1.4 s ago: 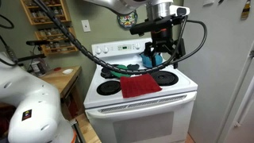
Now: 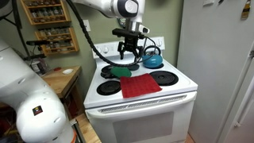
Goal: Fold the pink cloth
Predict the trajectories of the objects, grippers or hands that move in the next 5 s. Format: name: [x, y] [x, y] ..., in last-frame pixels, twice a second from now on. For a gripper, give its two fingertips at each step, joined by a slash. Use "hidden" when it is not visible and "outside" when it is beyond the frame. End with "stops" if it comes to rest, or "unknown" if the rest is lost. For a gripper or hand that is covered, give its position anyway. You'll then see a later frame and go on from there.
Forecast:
gripper: [135, 64]/[123, 60] [128, 66]/[116, 63] [128, 66]/[116, 63] [128, 68]/[117, 67] [128, 68]/[117, 67] [130, 72]/[120, 70] [128, 77]/[119, 74] [124, 78]/[120, 76] [123, 78]/[122, 77] [124, 78]/[124, 78] [130, 77]/[130, 77]

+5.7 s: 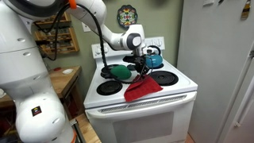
pinkish-red cloth: [142, 88] [143, 88] [144, 88] [146, 88] [147, 88] [147, 88] [147, 88] [147, 88] [146, 87] [143, 84] [142, 83]
gripper: [144, 79]/[143, 78] [148, 79]/[147, 79] [154, 82]/[153, 82] [158, 85]/[157, 84] [160, 84]/[158, 84] [164, 83]/[156, 81] [161, 79]/[151, 75] [156, 85]/[149, 81] [151, 86]/[150, 85] [146, 83]/[146, 83] [146, 81]/[143, 78]

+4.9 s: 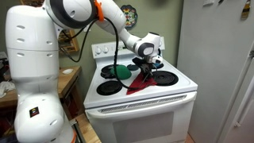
gripper: [146, 82]/[144, 80] [146, 79]/[140, 74] [142, 80]/[135, 75] [139, 80]/[130, 76] [134, 86]/[125, 81] [130, 90]/[124, 86] [129, 93]/[124, 91] [129, 92]/[127, 91] [134, 83]/[134, 83] [141, 76]/[141, 76] [144, 74]/[144, 75]

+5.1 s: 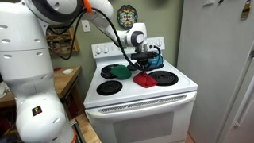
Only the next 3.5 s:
gripper: [144, 74]/[144, 74] [144, 72]/[143, 72] [143, 70]/[142, 70] [144, 69]/[143, 70] [147, 66]/[142, 68] [149, 62]/[139, 65] [144, 61]/[134, 62] [142, 62]/[132, 62]

